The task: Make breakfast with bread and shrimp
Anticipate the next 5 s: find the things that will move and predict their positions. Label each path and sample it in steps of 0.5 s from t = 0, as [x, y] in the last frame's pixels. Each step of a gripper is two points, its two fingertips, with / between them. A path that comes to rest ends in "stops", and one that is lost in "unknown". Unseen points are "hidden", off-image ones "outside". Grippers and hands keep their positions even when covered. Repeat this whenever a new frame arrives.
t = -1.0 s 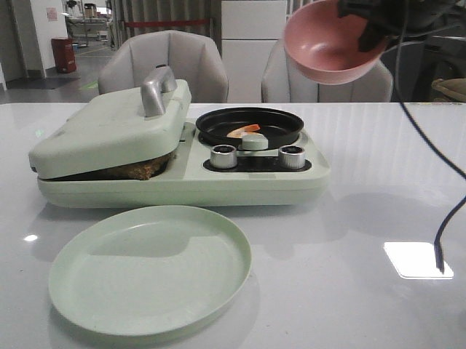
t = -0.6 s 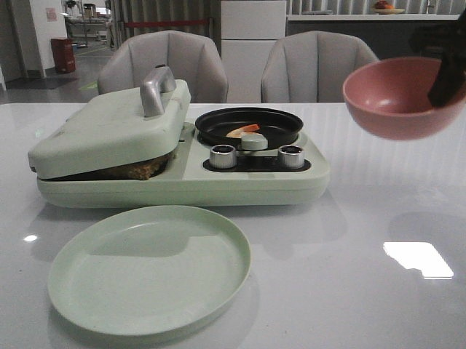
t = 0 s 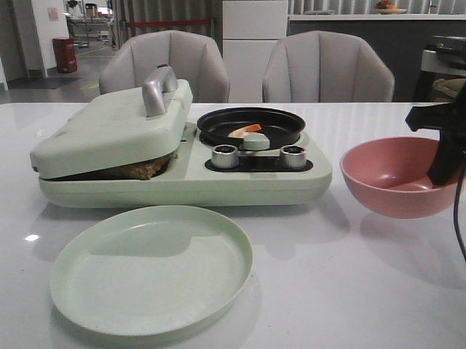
pink bowl: [402, 177] [404, 183] [406, 188] stops
robot's right gripper: [434, 179]/[450, 181] [423, 174]/[454, 178] [455, 97]/outside outside outside outside outside stops

